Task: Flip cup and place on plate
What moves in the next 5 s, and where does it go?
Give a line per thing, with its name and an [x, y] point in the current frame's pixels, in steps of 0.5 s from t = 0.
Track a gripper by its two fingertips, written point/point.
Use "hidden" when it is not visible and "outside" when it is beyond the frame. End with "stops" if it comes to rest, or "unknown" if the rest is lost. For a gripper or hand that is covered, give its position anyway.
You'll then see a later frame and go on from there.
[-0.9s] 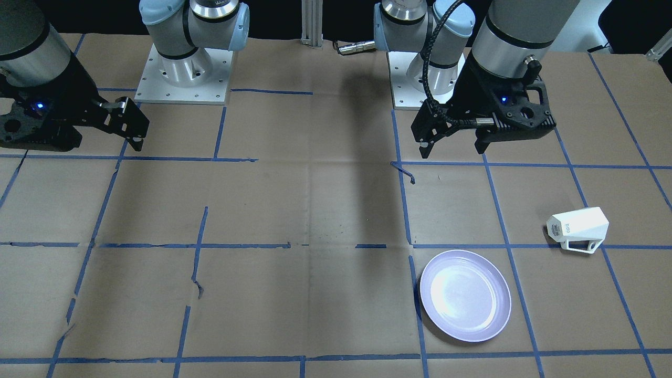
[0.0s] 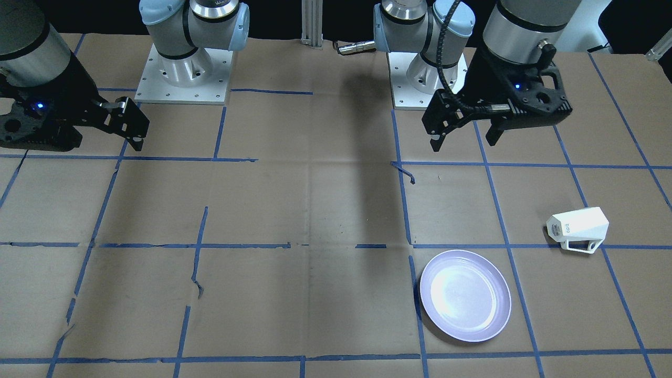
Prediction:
white faceted cup with handle: [579, 227] [579, 227] [579, 227] [579, 227] [579, 227] [579, 227] [579, 227] [579, 227] [581, 228] [586, 228] [597, 223]
robot's left gripper: [484, 146]/[431, 151] [597, 157]/[549, 165] outside/[667, 154] outside outside [641, 228]/[641, 213] [604, 233]/[612, 215] [595, 236]/[604, 217] [595, 238]/[601, 228] [612, 225]/[612, 225] [653, 186]/[654, 185]

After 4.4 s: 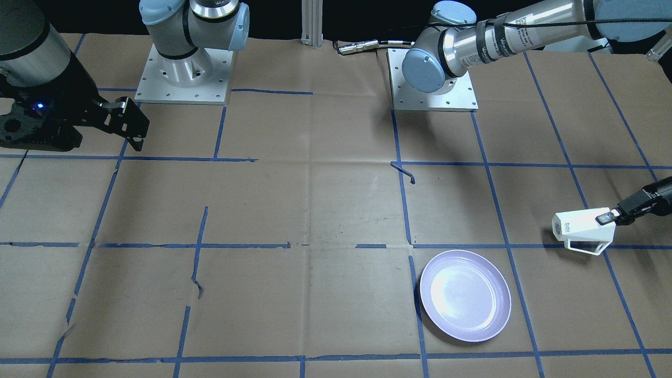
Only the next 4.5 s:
white faceted cup with handle: [584, 229] [594, 224] [605, 219] [616, 214] [577, 235] [529, 261] [482, 286] [477, 286] stops
robot's left gripper: [605, 230]/[605, 229] [645, 195]/[646, 195] [654, 175]/[654, 174] [621, 222]/[619, 222] [531, 253]/[528, 253] [486, 269]/[483, 270] [467, 304]/[465, 304] [458, 315]/[456, 315] [463, 302]/[448, 304] [496, 255]/[449, 260]

